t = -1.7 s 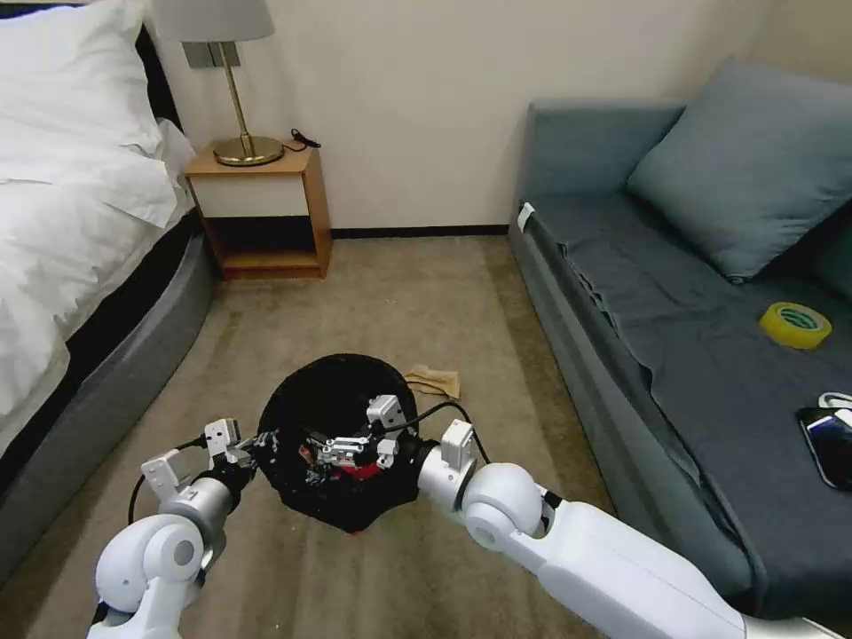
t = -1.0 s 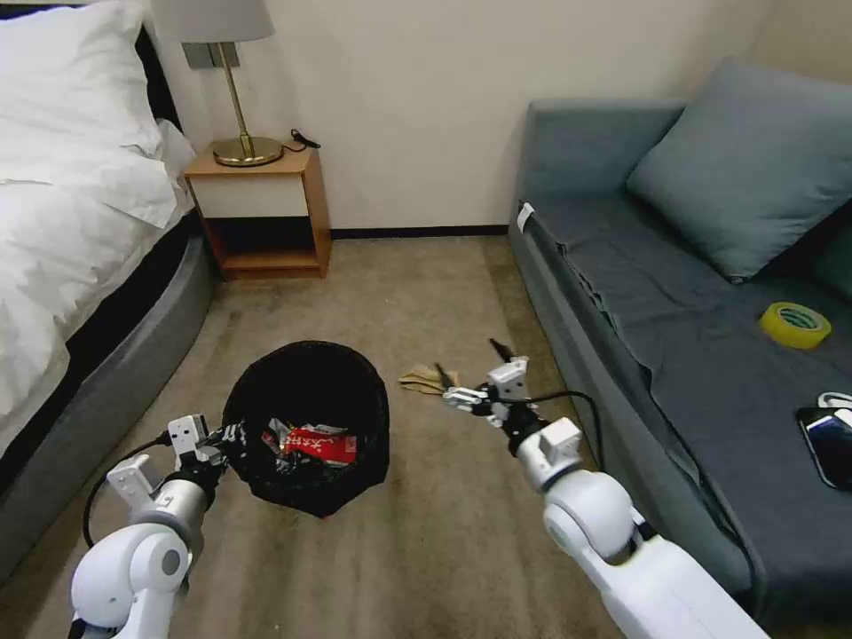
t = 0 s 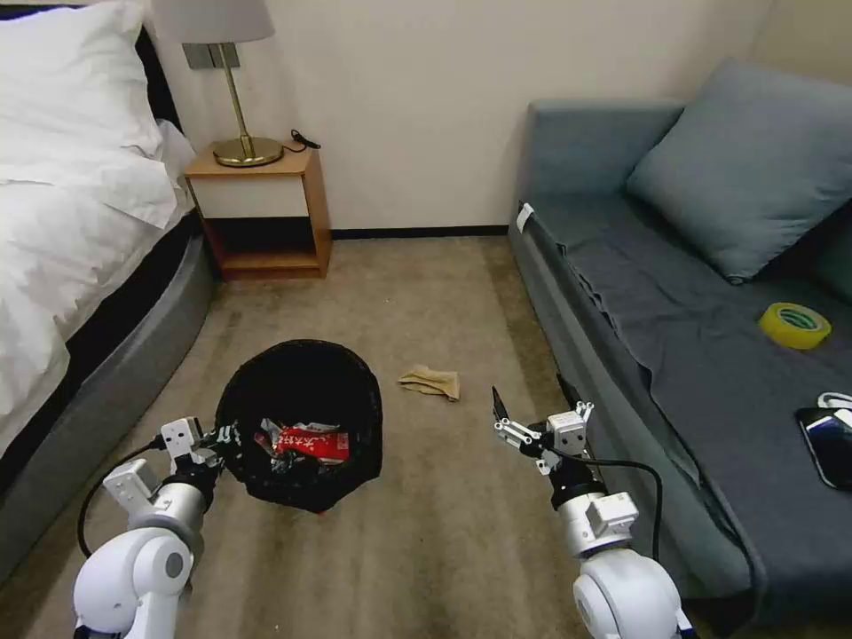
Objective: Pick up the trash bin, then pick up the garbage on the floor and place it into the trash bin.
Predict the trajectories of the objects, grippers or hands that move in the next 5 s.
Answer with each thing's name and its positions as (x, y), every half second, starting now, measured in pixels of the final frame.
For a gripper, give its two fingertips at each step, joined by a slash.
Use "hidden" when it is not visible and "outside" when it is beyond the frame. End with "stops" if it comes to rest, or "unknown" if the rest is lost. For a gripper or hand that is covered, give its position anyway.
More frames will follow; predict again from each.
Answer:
trash bin with black liner: (300, 425) (295, 423) (291, 421) (288, 419) (286, 419) (285, 419) (281, 423) (272, 425) (260, 421) (243, 423) (236, 422)
crumpled tan paper napkin: (431, 382) (431, 389) (431, 396) (431, 409) (431, 427) (432, 453) (435, 483) (435, 494) stops
robot's left gripper: (235, 416)/(238, 415) (229, 414)/(232, 413) (225, 412)/(228, 411) (222, 412)/(225, 411) (221, 412)/(223, 411) (219, 412)/(222, 411) (216, 415)/(218, 414) (211, 420)/(214, 420) (196, 416)/(198, 415) (175, 417)/(177, 416) (168, 417)/(170, 416)
robot's right gripper: (558, 380)/(496, 393) (554, 387)/(492, 400) (554, 390)/(493, 403) (551, 391)/(491, 405) (550, 392)/(490, 405) (552, 392)/(492, 406) (532, 393)/(475, 409) (497, 389)/(452, 416) (463, 395)/(428, 425) (444, 438)/(417, 471) (451, 463)/(429, 495)

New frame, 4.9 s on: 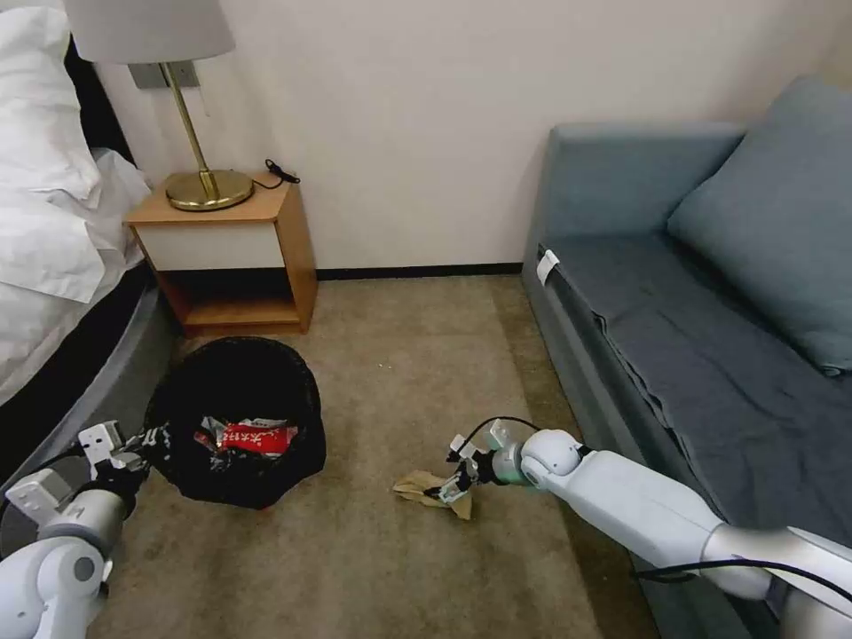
trash bin with black liner: (237, 422) (232, 424) (228, 426) (228, 428) (234, 428) (257, 433) (303, 439) (353, 442) (372, 445) (358, 445) (342, 447)
crumpled tan paper napkin: (435, 494) (434, 495) (433, 496) (435, 491) (442, 477) (445, 422) (421, 348) (362, 355) (345, 407) (355, 449) (362, 439)
robot's left gripper: (169, 417)/(171, 416) (166, 419)/(169, 418) (162, 424)/(164, 423) (158, 425)/(160, 424) (168, 425)/(170, 424) (192, 426)/(194, 425) (243, 431)/(246, 430) (298, 423)/(300, 423) (313, 429)/(315, 429) (301, 429)/(303, 428) (280, 432)/(283, 431)
robot's right gripper: (451, 461)/(428, 493) (451, 470)/(430, 501) (441, 484)/(421, 517) (439, 488)/(424, 511) (442, 476)/(440, 480) (453, 420)/(453, 420) (433, 341)/(433, 341) (368, 344)/(368, 344) (353, 398)/(353, 399) (368, 392)/(350, 415) (454, 341)/(408, 370)

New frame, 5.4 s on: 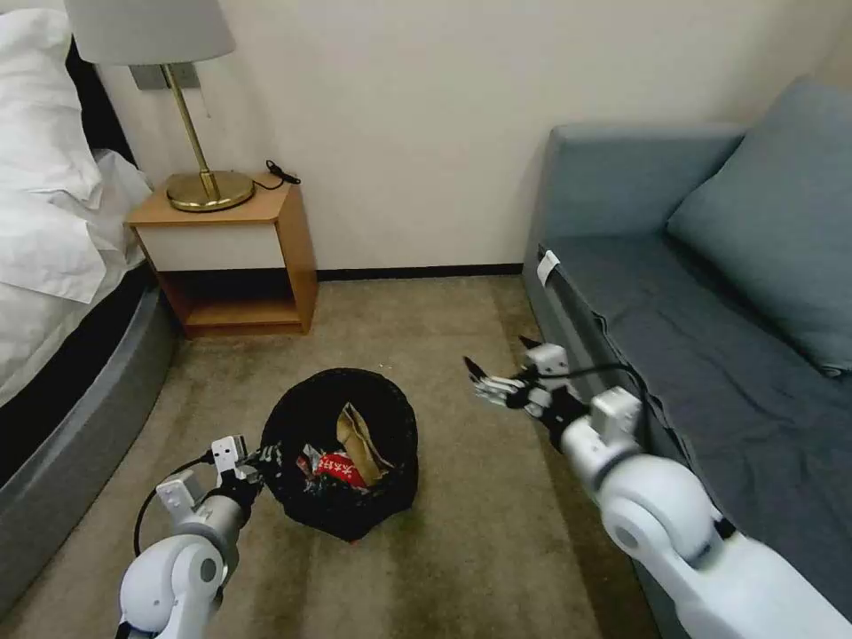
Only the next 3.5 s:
crumpled tan paper napkin: (359, 443) (361, 446) (357, 457) (345, 455) stops
robot's left gripper: (281, 437)/(283, 437) (283, 443)/(285, 442) (282, 451)/(284, 450) (272, 461)/(285, 456) (252, 457)/(291, 444) (238, 448)/(289, 436) (226, 428)/(285, 422) (251, 437)/(315, 435)
robot's right gripper: (523, 341)/(468, 361) (587, 383)/(526, 403) (589, 385)/(526, 405) (590, 385)/(526, 405) (596, 389)/(532, 408) (601, 393)/(535, 410) (605, 400)/(537, 416) (621, 408)/(552, 422)

